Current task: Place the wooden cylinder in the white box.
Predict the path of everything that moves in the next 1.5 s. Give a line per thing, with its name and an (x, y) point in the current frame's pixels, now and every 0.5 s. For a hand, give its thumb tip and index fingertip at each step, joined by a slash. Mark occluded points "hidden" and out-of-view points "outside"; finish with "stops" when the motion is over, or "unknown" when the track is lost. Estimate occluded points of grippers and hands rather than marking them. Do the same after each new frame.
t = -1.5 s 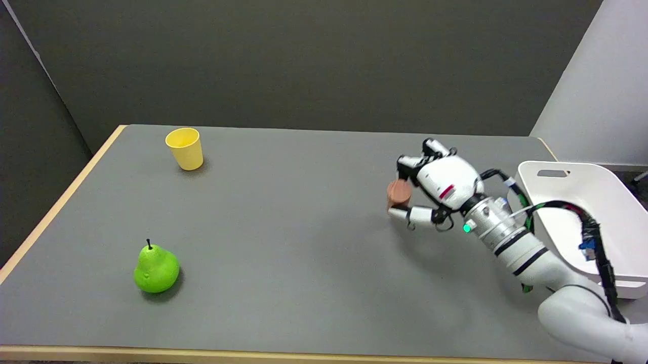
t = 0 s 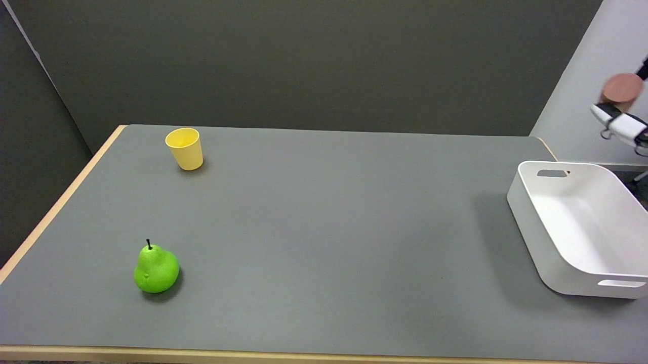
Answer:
wooden cylinder: (619, 94) (607, 145) (597, 183) (605, 213)
five-fingered robot hand: (594, 107)/(639, 78) (587, 154)/(625, 129) (580, 182)/(615, 158) (585, 183)/(632, 142)

